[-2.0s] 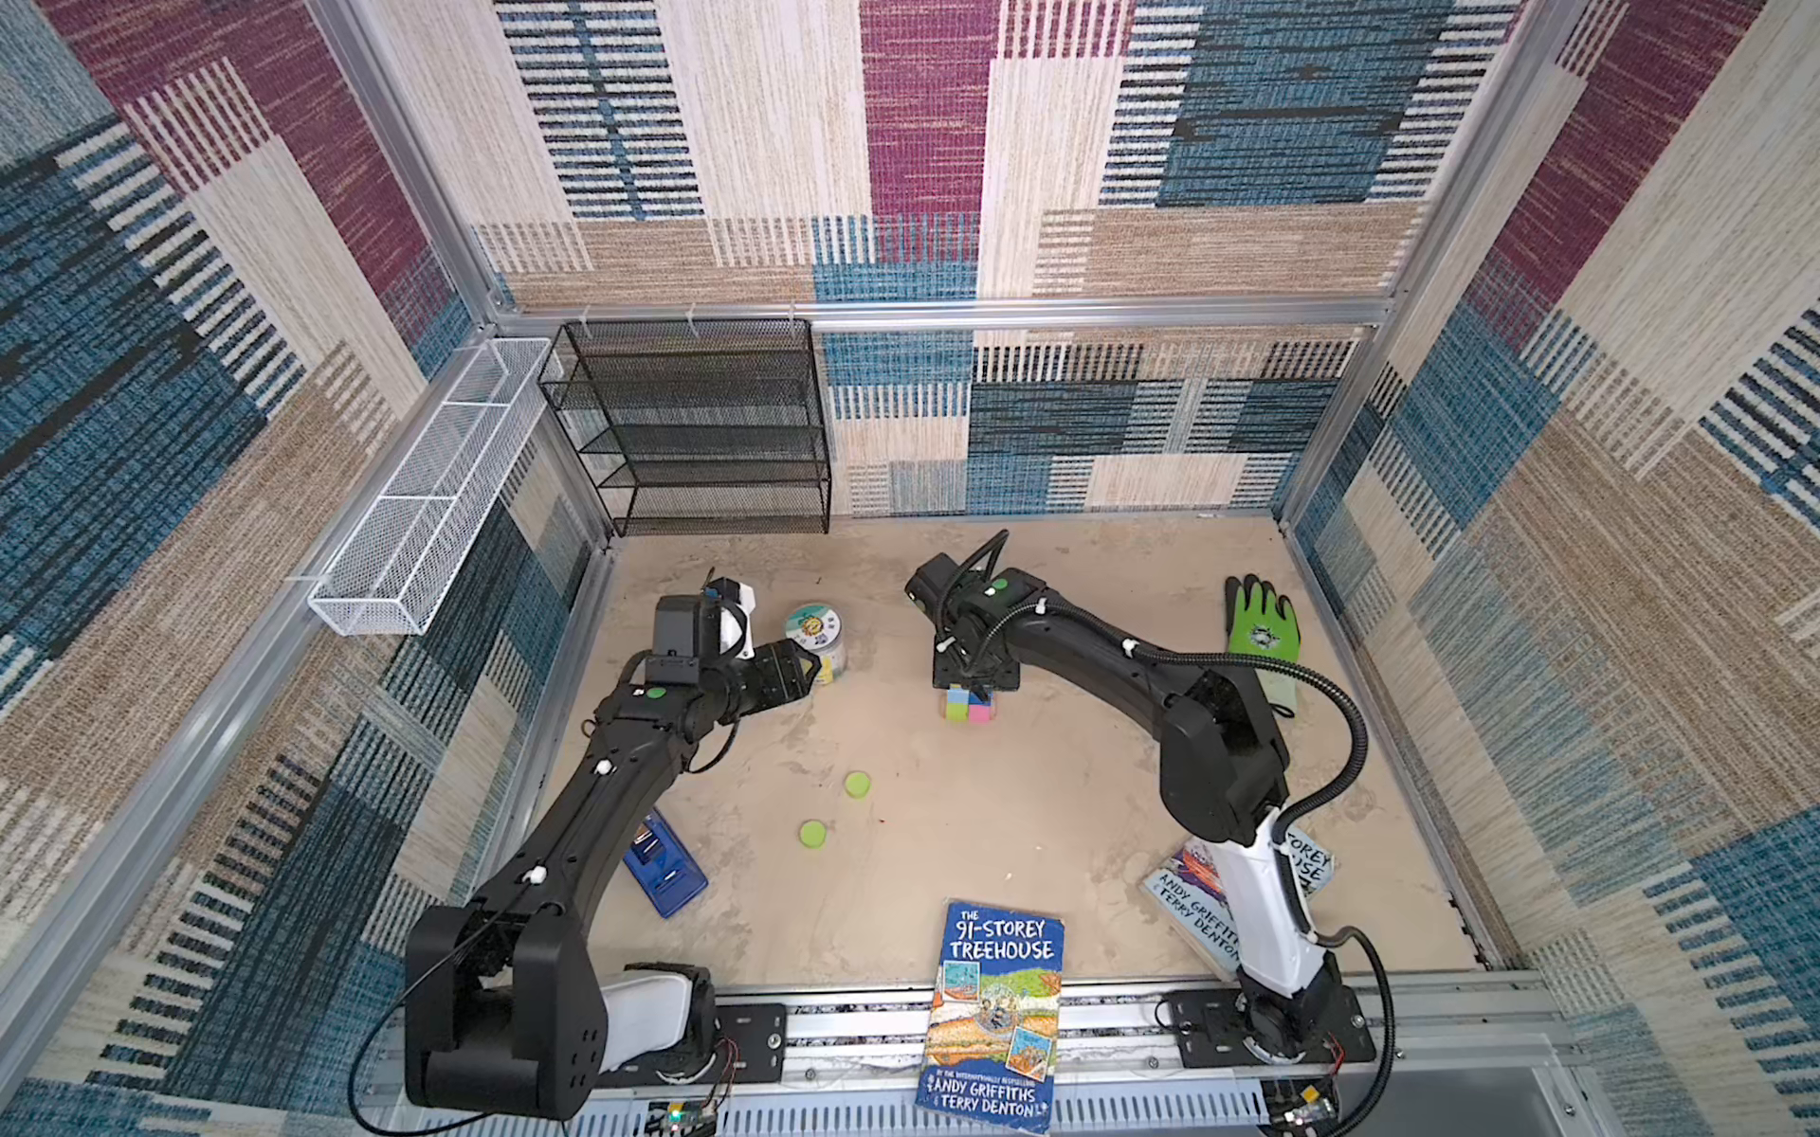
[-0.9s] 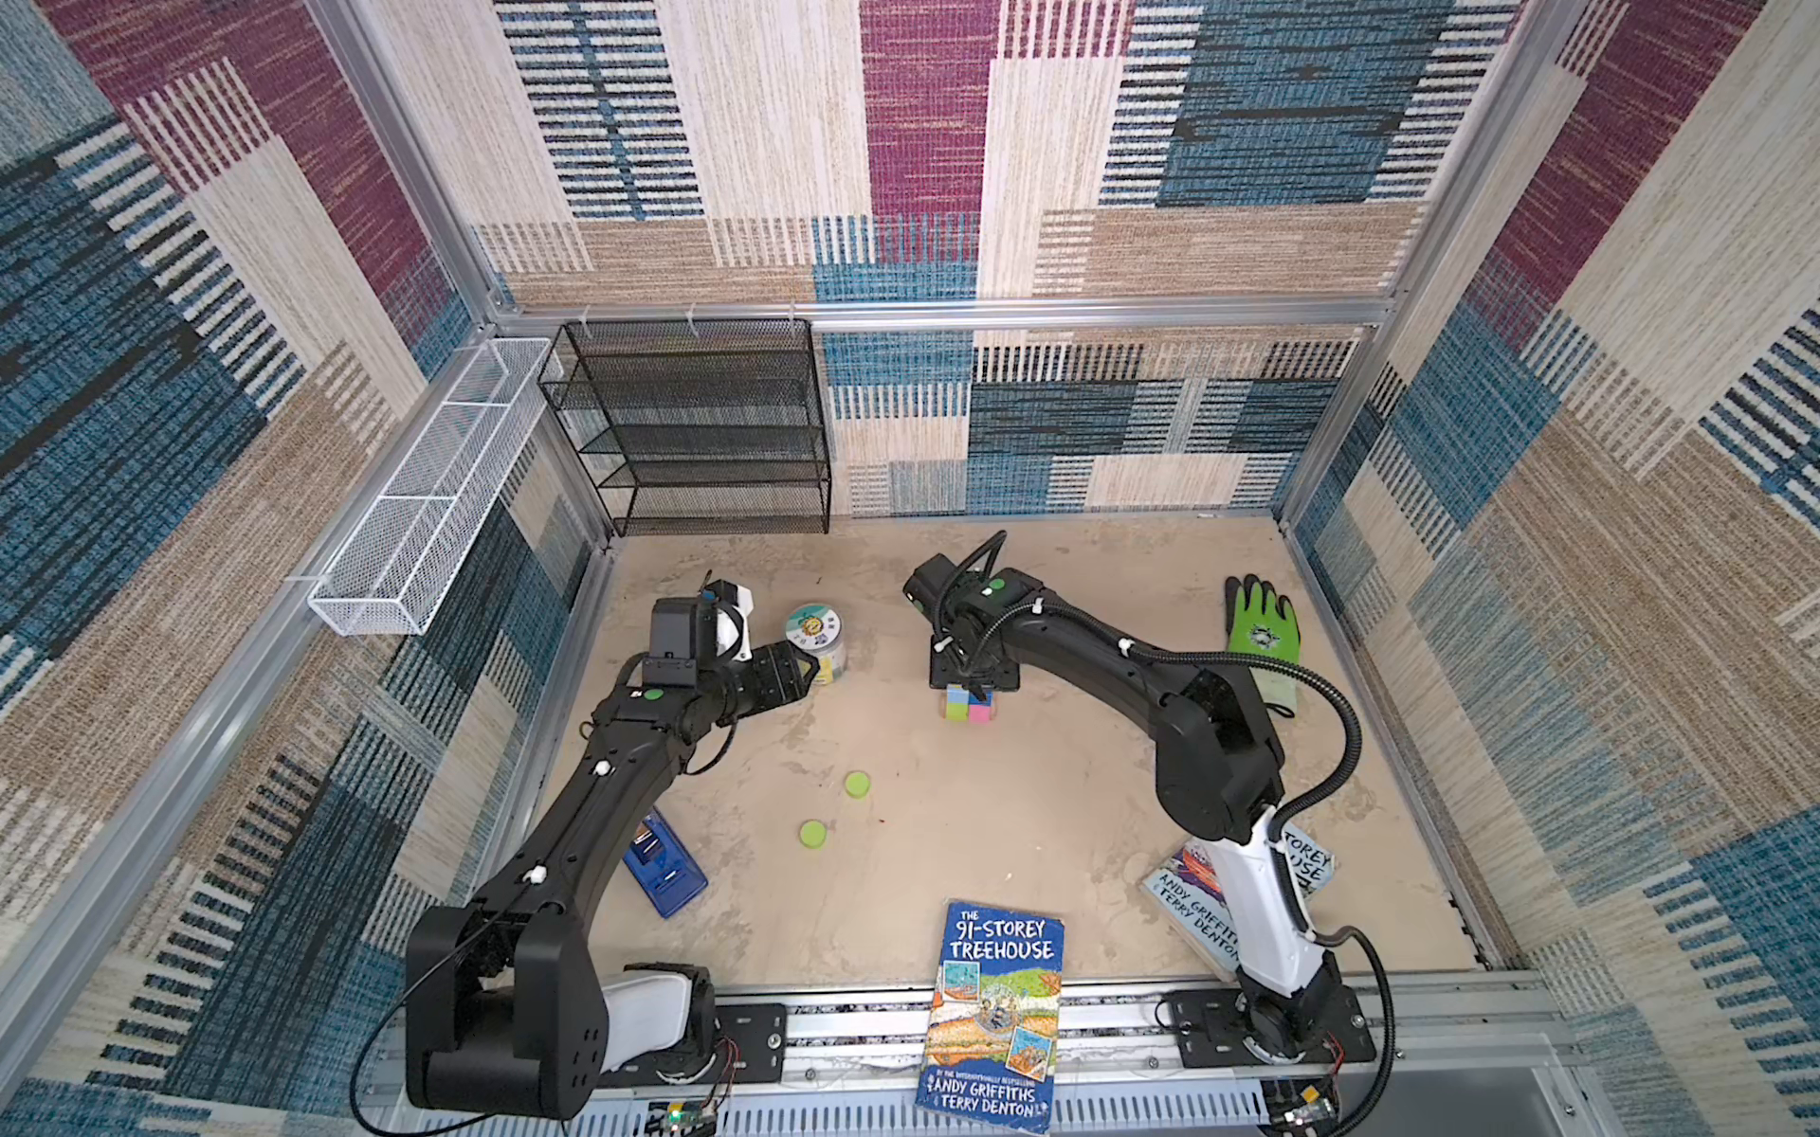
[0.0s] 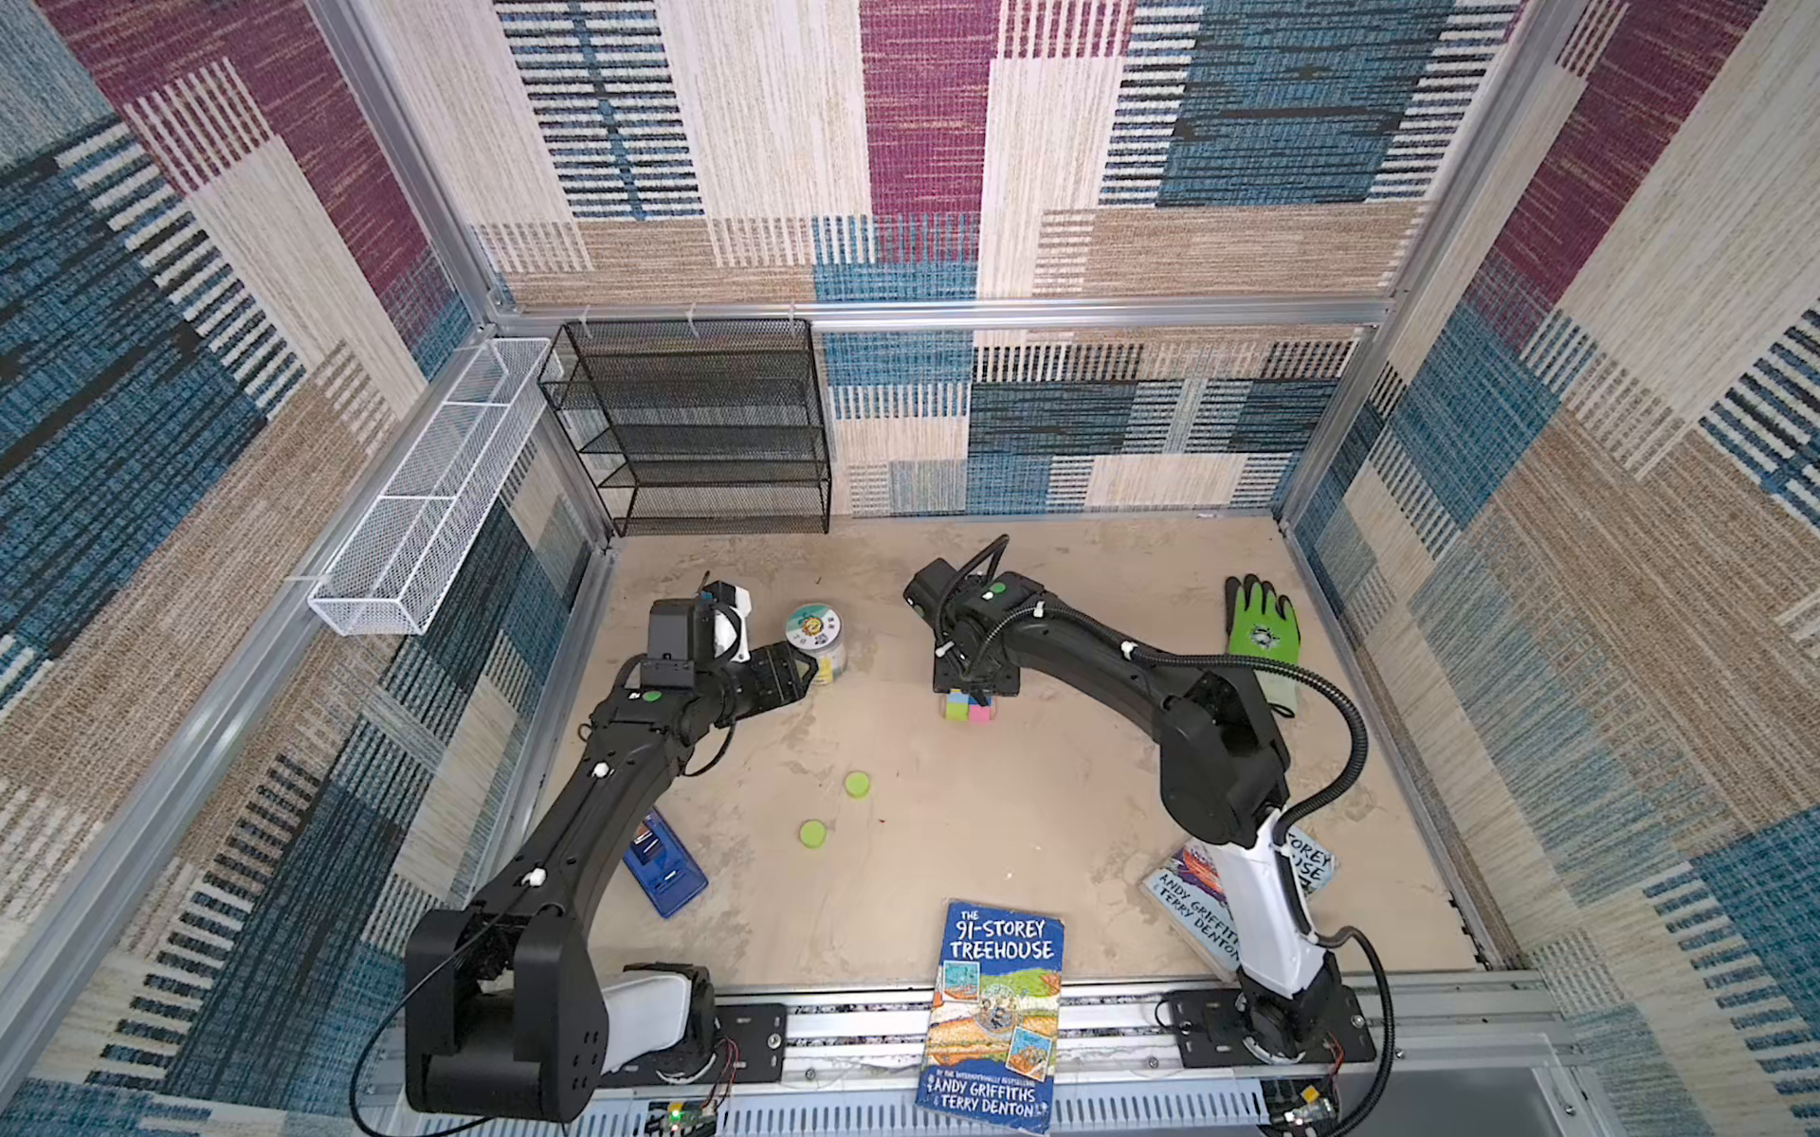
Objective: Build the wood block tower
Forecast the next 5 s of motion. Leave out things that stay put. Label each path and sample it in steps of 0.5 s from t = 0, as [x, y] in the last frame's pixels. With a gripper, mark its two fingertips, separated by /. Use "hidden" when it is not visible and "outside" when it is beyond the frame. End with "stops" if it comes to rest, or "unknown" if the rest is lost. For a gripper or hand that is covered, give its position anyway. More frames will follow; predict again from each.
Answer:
robot's right gripper: [952, 680]/[996, 682] [949, 677]/[994, 680] [949, 677]/[994, 680] [945, 677]/[996, 681] [946, 678]/[992, 682] [944, 677]/[993, 680] [945, 675]/[996, 679] [944, 674]/[998, 678] [941, 648]/[1015, 651] [987, 593]/[1065, 596] [1079, 544]/[1148, 571]

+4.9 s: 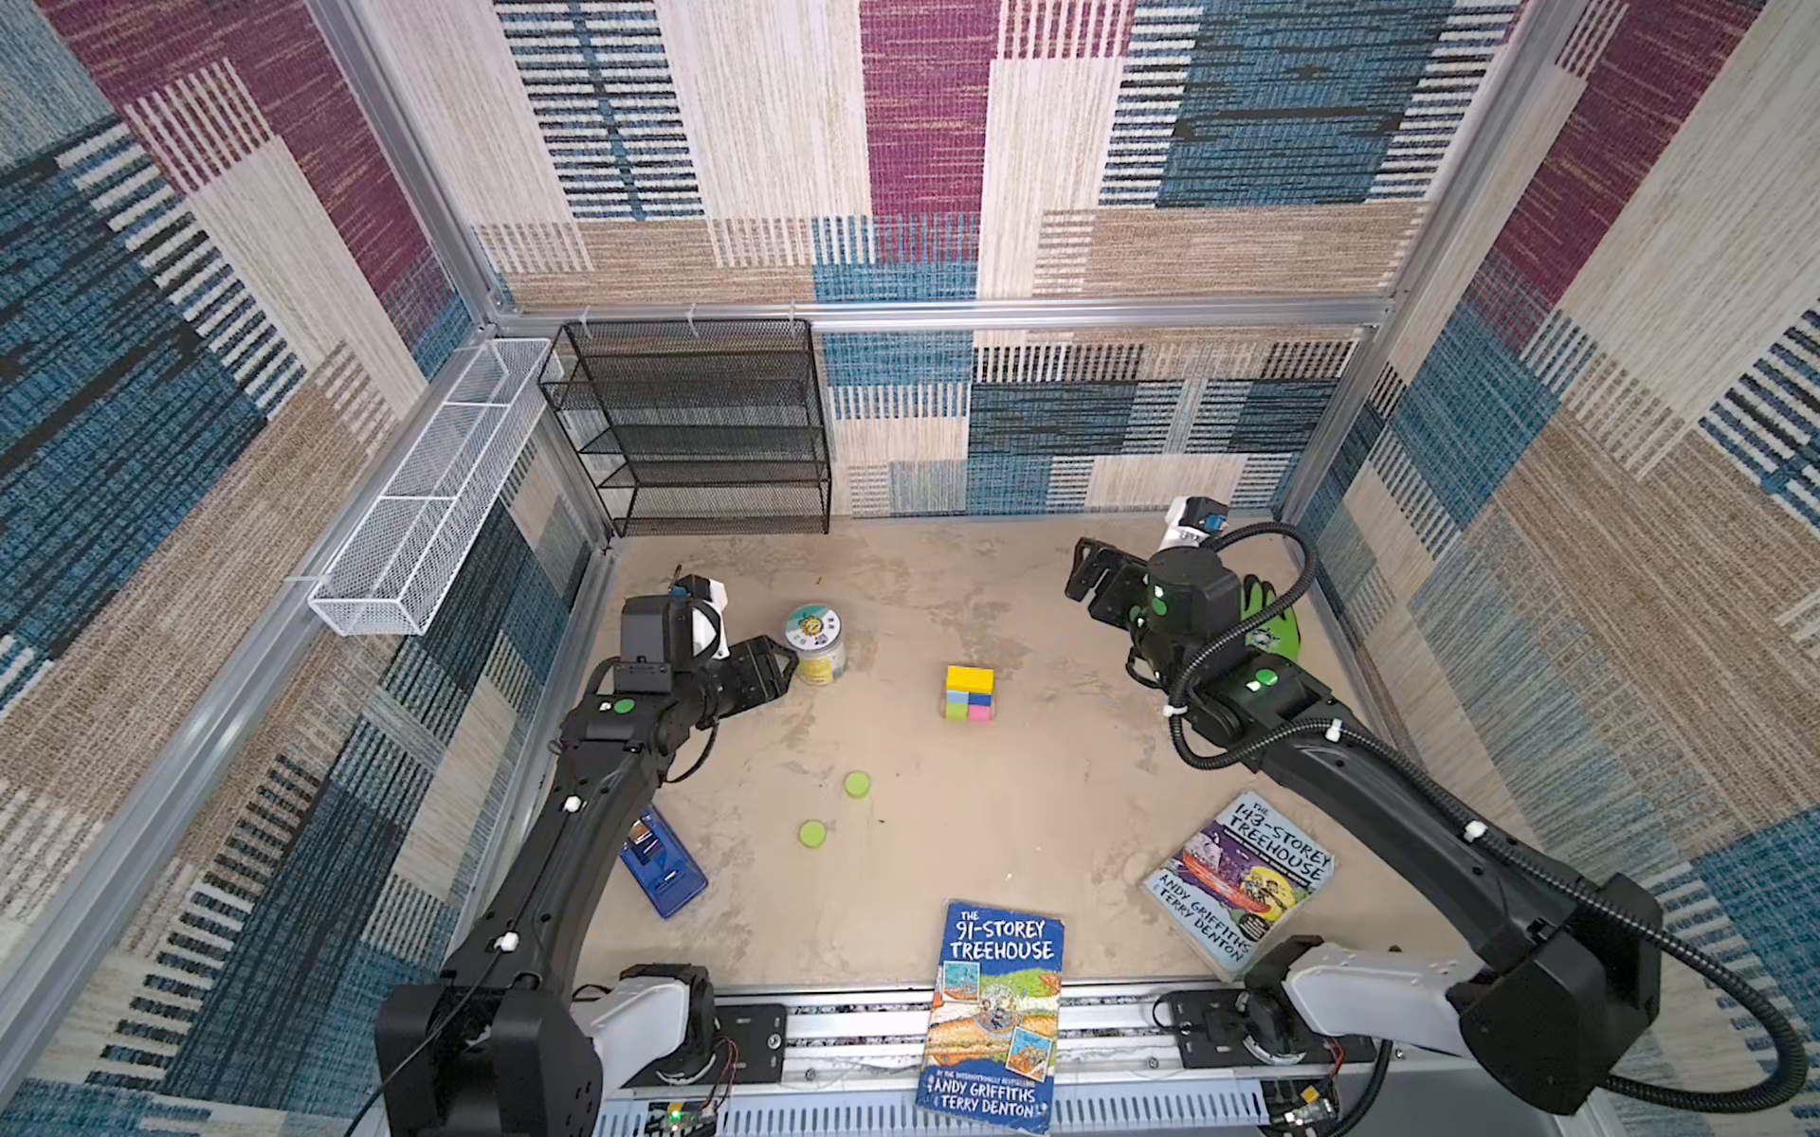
robot's left gripper: [758, 673]/[796, 658] [779, 683]/[817, 670] [819, 740]/[866, 737] [822, 771]/[879, 776] [828, 776]/[878, 784] [834, 777]/[878, 781] [838, 781]/[874, 784] [844, 784]/[868, 786] [848, 774]/[870, 775] [871, 703]/[893, 707] [925, 664]/[947, 672]
robot's right gripper: [1078, 544]/[1150, 571] [1090, 536]/[1152, 565] [1074, 587]/[1121, 616] [1109, 595]/[1148, 626] [1123, 600]/[1158, 633] [1125, 600]/[1159, 634] [1125, 601]/[1159, 636] [1126, 602]/[1160, 636] [1122, 604]/[1157, 639] [1114, 607]/[1148, 641] [1108, 607]/[1144, 640]

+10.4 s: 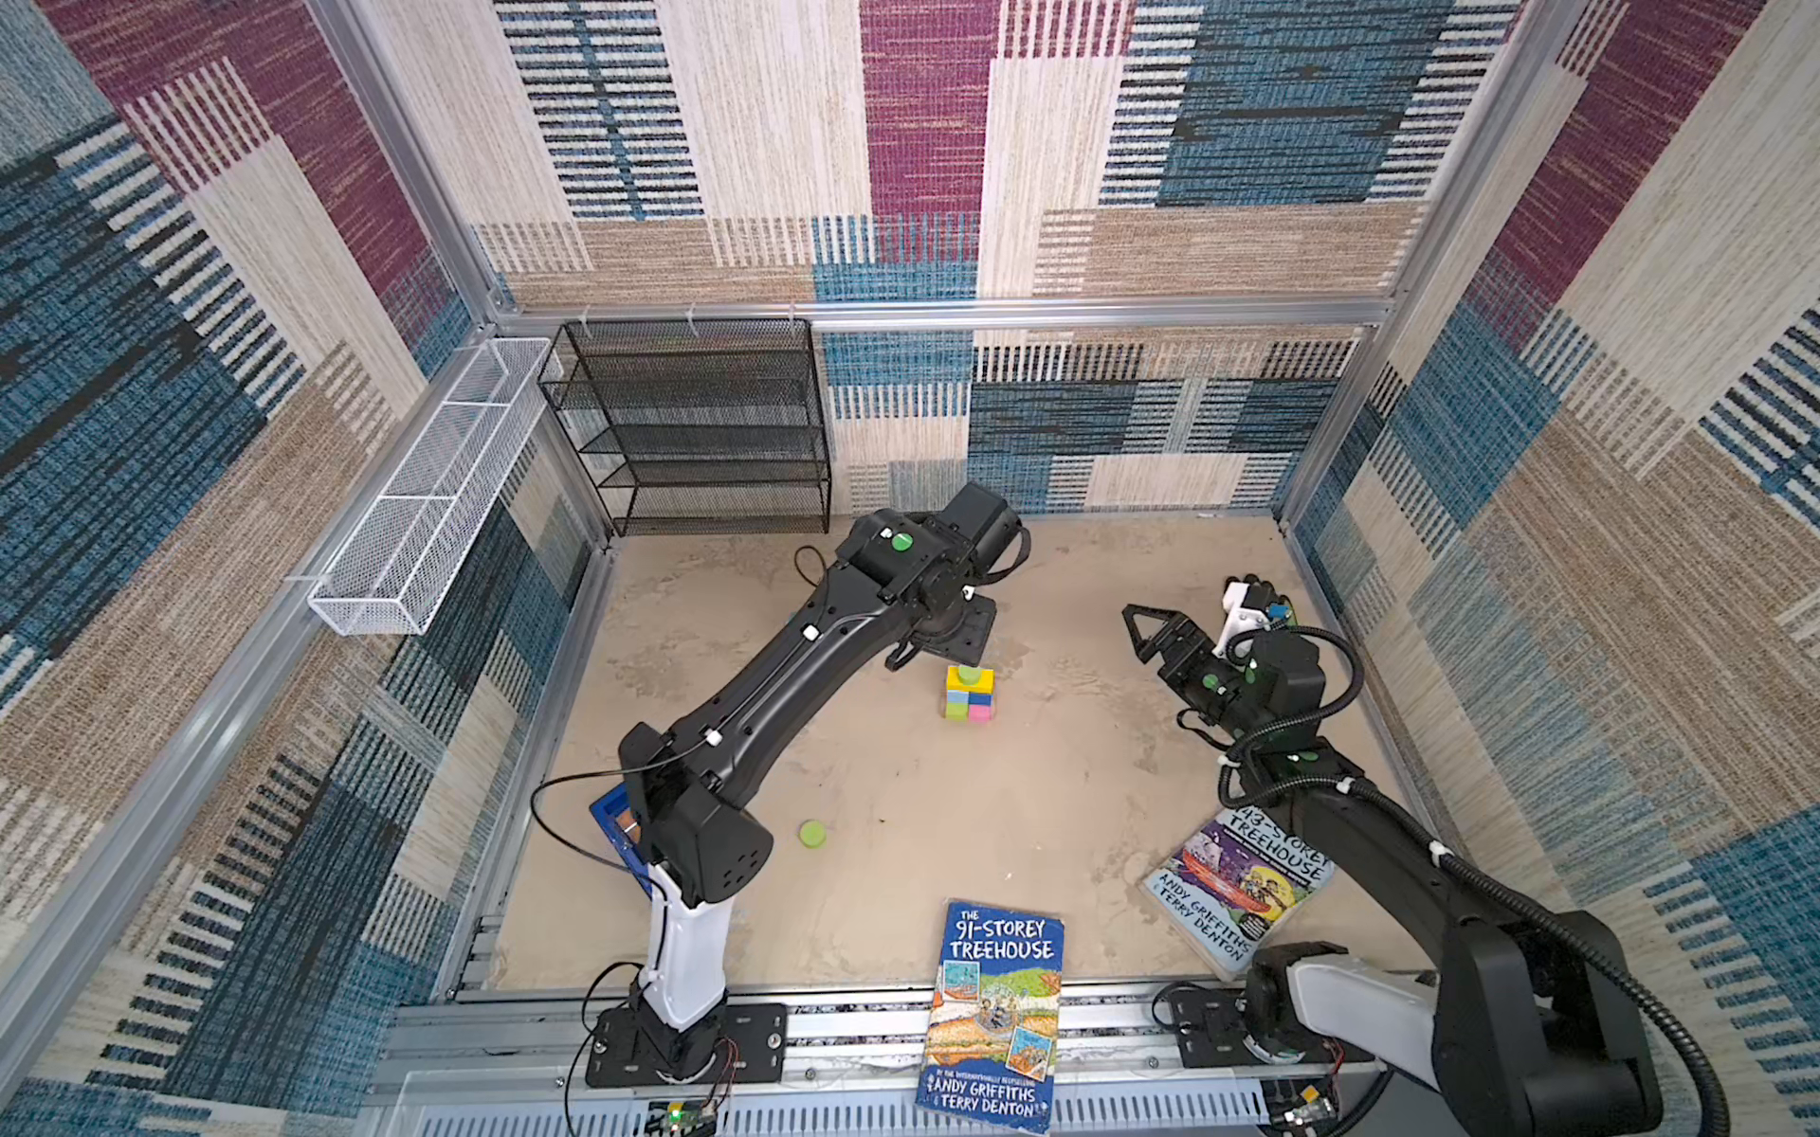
robot's left gripper: [923, 628]/[970, 644] [817, 691]/[870, 697] [781, 763]/[833, 764] [785, 783]/[845, 789] [794, 814]/[858, 819] [785, 843]/[837, 837] [790, 839]/[837, 829] stops

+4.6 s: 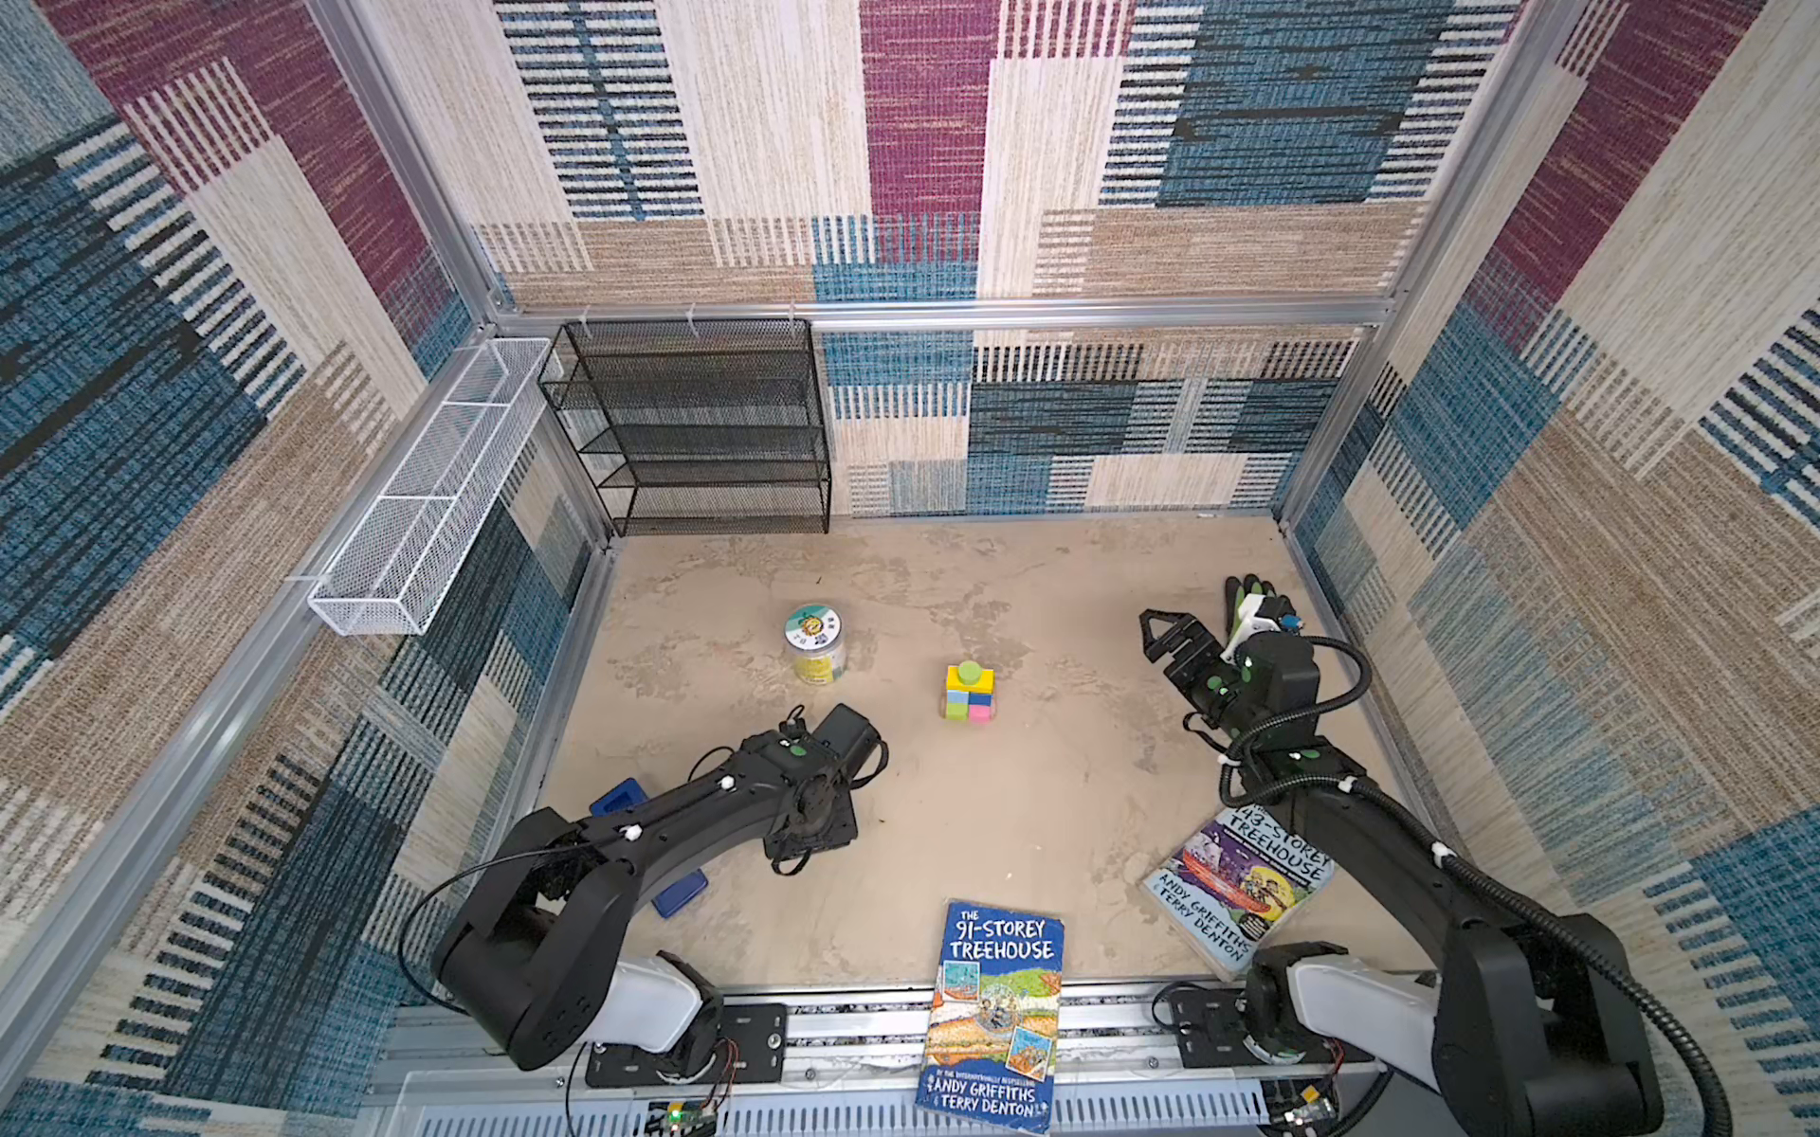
robot's left gripper: [798, 840]/[828, 833] [803, 838]/[827, 832] [809, 822]/[833, 817] [828, 756]/[852, 755] [862, 698]/[886, 701] [904, 663]/[927, 668] [945, 646]/[968, 653] [957, 654]/[979, 661] stops

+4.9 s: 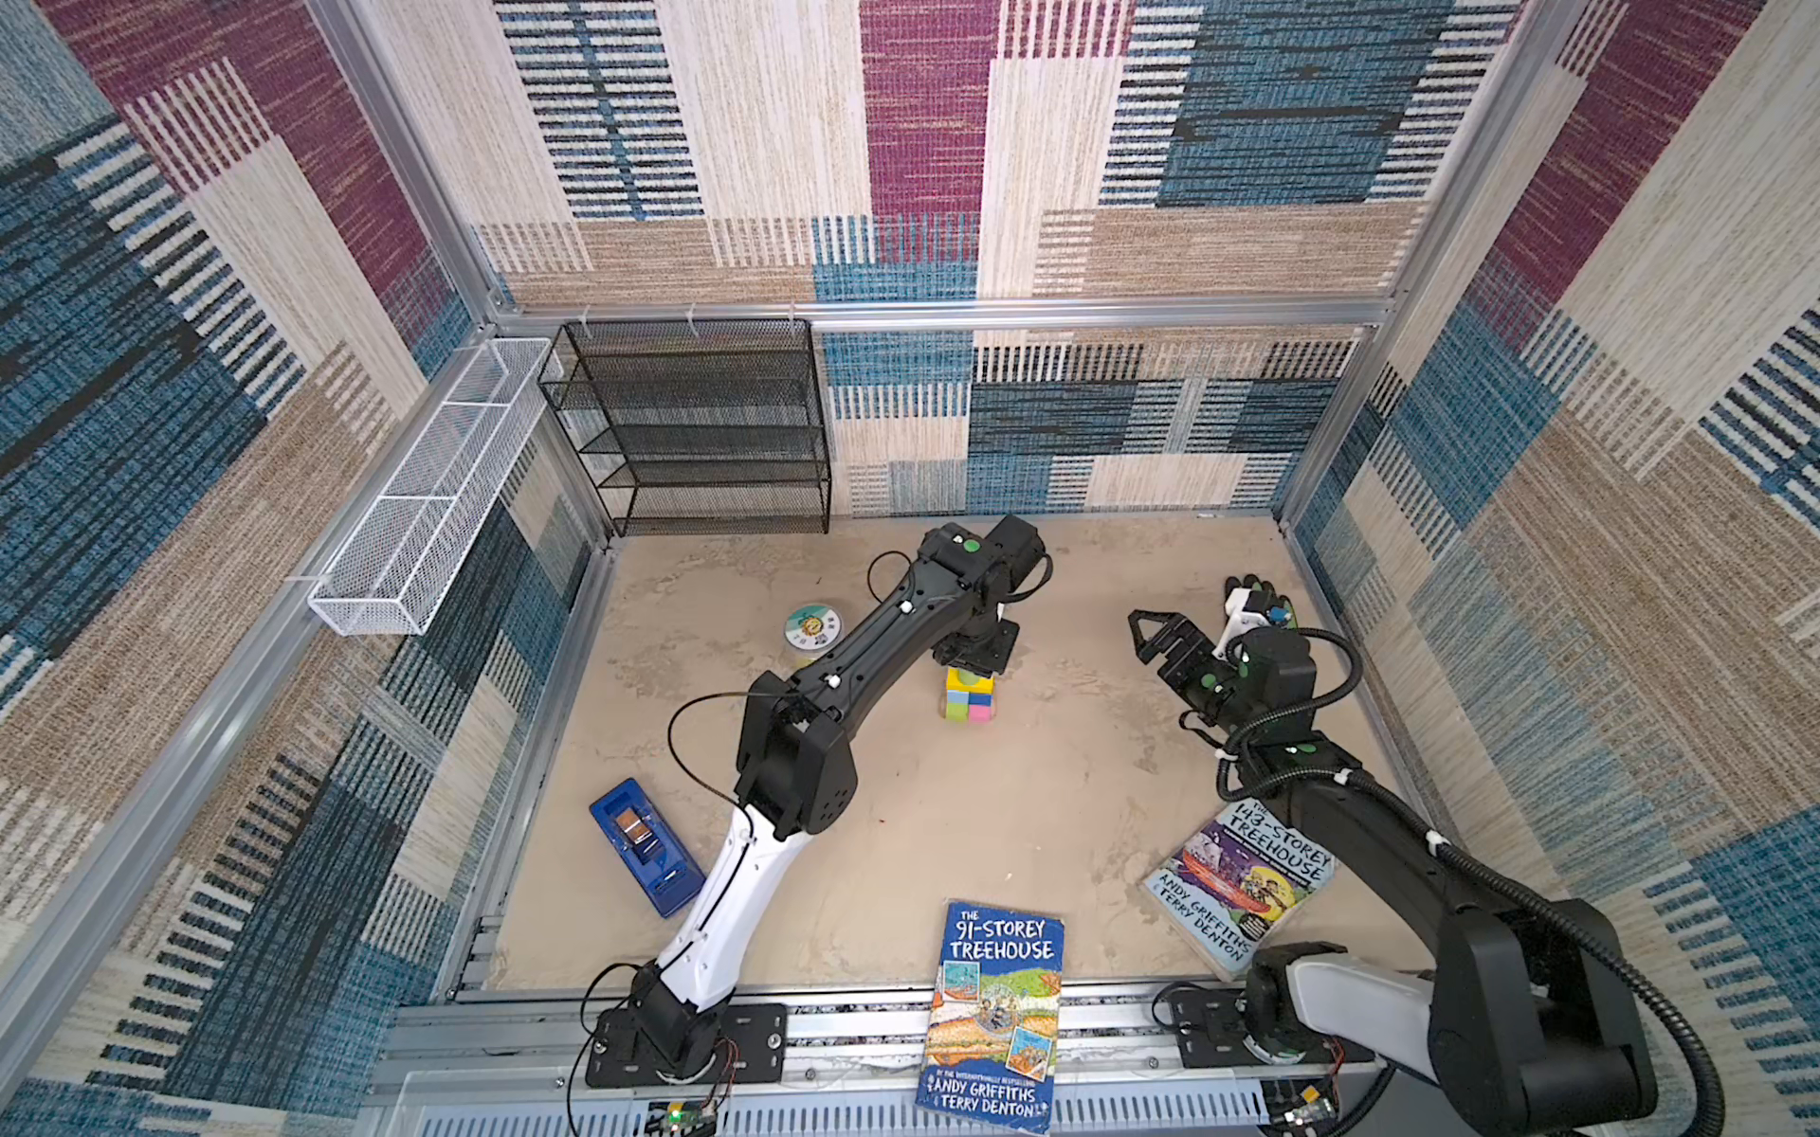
robot's left gripper: [961, 663]/[983, 671] [961, 664]/[982, 672] [957, 663]/[983, 672] [960, 661]/[984, 669] [959, 662]/[986, 671] [940, 652]/[1006, 674] [934, 616]/[1008, 637] [831, 624]/[914, 648] [699, 667]/[786, 668] [654, 721]/[731, 713] [683, 691]/[756, 690]
robot's right gripper: [1133, 615]/[1171, 652] [1133, 615]/[1172, 652] [1133, 615]/[1172, 652] [1133, 615]/[1172, 652] [1133, 615]/[1172, 652] [1133, 615]/[1172, 652] [1148, 603]/[1190, 639] [1174, 595]/[1231, 629] [1197, 623]/[1275, 640] [1177, 660]/[1253, 667] [1181, 663]/[1257, 671]

